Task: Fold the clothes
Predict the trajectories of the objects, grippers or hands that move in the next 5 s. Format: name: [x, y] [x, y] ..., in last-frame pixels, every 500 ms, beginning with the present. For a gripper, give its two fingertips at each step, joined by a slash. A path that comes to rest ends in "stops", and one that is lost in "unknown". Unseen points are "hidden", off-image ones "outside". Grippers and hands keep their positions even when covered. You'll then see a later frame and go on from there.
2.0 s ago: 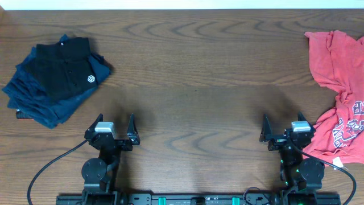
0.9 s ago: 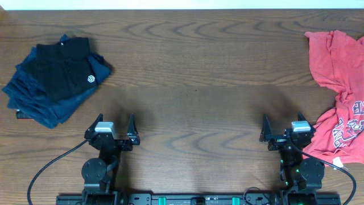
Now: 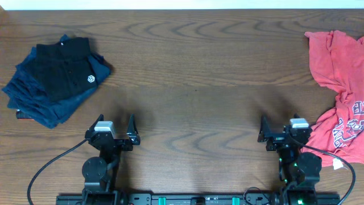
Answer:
red printed T-shirt: [341, 97] [341, 97] [341, 97] [341, 97] [329, 90] [272, 72] [268, 74] [268, 74] [273, 69] [250, 66] [227, 62]
robot's left gripper: [104, 116]/[133, 116] [108, 124]/[135, 121] [110, 126]/[137, 121] [110, 125]/[137, 120] [111, 121]/[135, 117] [112, 105]/[135, 101] [155, 96]/[178, 97] [179, 94]/[196, 93] [173, 63]/[174, 63] [144, 76]/[162, 63] [200, 98]/[219, 94]
robot's right gripper: [262, 117]/[292, 115] [275, 121]/[307, 127] [303, 123]/[326, 135] [316, 139]/[317, 140] [275, 115]/[275, 115] [205, 89]/[215, 87] [280, 91]/[301, 98] [289, 104]/[310, 112] [288, 108]/[308, 116] stops

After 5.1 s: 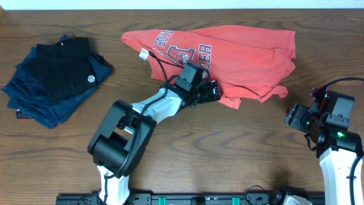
red printed T-shirt: [223, 61] [223, 79] [212, 91] [209, 92] [210, 89] [220, 87] [222, 89] [225, 90] stops
robot's left gripper: [205, 95]/[223, 92] [194, 118]/[194, 117] [153, 122]/[153, 122] [150, 126]/[151, 126] [144, 129]/[144, 129] stops
robot's right gripper: [288, 110]/[308, 117] [288, 110]/[307, 118] [266, 121]/[283, 128] [262, 106]/[271, 109] [294, 84]/[294, 84] [290, 95]/[310, 104] [281, 129]/[281, 129] [320, 120]/[324, 122] [298, 148]/[303, 151] [283, 150]/[292, 158] [285, 142]/[295, 151]

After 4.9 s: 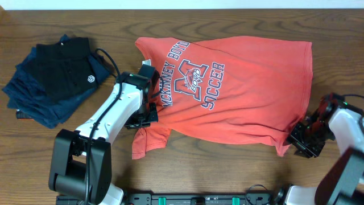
red printed T-shirt: [227, 91] [227, 91] [227, 92] [226, 90] [223, 71] [223, 46] [223, 22] [227, 11] [234, 81] [231, 96] [234, 90]
robot's left gripper: [142, 127]/[142, 127] [142, 127]/[142, 127] [141, 127]/[142, 127] [140, 132]/[141, 132] [125, 83]/[126, 83] [131, 50]/[131, 50] outside [114, 13]/[115, 13] [134, 114]/[134, 114] [135, 139]/[136, 138] [135, 137]/[136, 137]
robot's right gripper: [285, 144]/[294, 152] [277, 154]/[285, 164] [287, 151]/[287, 151] [297, 143]/[297, 143] [349, 95]/[349, 95] outside [354, 20]/[354, 20] outside [346, 120]/[346, 120] [343, 141]/[343, 141] [341, 139]/[341, 139]

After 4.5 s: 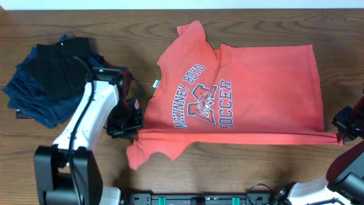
red printed T-shirt: [231, 96] [234, 90] [237, 84] [239, 84] [240, 84] [240, 84] [227, 90] [216, 94] [214, 95] [212, 96] [219, 98]
robot's left gripper: [135, 139]/[136, 138] [135, 137]/[136, 137] [151, 101]/[152, 100] [166, 85]/[167, 85] [146, 94]/[166, 86] [145, 114]/[163, 109] [144, 119]/[144, 118] [114, 132]/[120, 131] [114, 131]/[120, 130] [113, 131]/[119, 130] [117, 133]/[118, 133]
robot's right gripper: [343, 141]/[343, 141] [341, 139]/[341, 139] [345, 119]/[345, 119] [332, 108]/[332, 108] [326, 103]/[340, 113] [312, 121]/[324, 129] [315, 125]/[321, 129] [314, 126]/[321, 131] [295, 129]/[306, 137] [290, 137]/[290, 137] [323, 121]/[323, 121]

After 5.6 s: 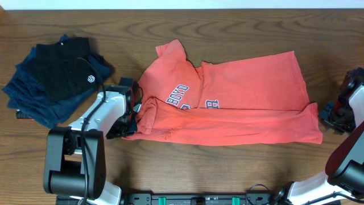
robot's left gripper: [112, 136]/[122, 135] [121, 118]/[133, 116] [113, 90]/[133, 87] [137, 47]/[157, 44] [155, 41]/[172, 35] [158, 50]/[175, 43] [167, 47]/[170, 46] [174, 45]/[174, 45] [172, 54]/[172, 54] [171, 62]/[171, 62] [170, 63]/[171, 63]
robot's right gripper: [330, 128]/[337, 133] [320, 124]/[331, 131] [318, 110]/[331, 119] [304, 100]/[319, 107] [301, 102]/[316, 109] [300, 103]/[316, 109] [300, 104]/[315, 111] [301, 93]/[321, 101] [291, 58]/[312, 64] [276, 53]/[295, 58] [291, 59]/[291, 59]

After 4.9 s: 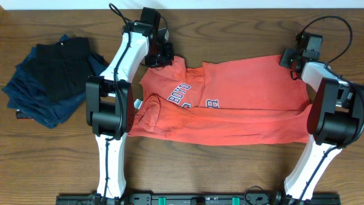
red printed T-shirt: [224, 103] [223, 104] [226, 109] [228, 114] [230, 117] [230, 117] [230, 117] [230, 117] [230, 117] [230, 117] [236, 115]
robot's left gripper: [170, 63]/[171, 63] [159, 55]/[159, 55] [152, 76]/[153, 76] [151, 93]/[152, 92] [141, 104]/[154, 103] [157, 93]/[170, 94] [150, 127]/[162, 127] [144, 127]/[155, 126] [139, 109]/[153, 108] stops
robot's right gripper: [289, 57]/[289, 58] [314, 67]/[314, 67] [338, 88]/[338, 88] [342, 107]/[342, 107] [343, 116]/[350, 119] [320, 116]/[329, 120] [309, 124]/[319, 129] [308, 124]/[320, 130] [317, 120]/[338, 133] [309, 121]/[328, 132] [324, 119]/[324, 119]

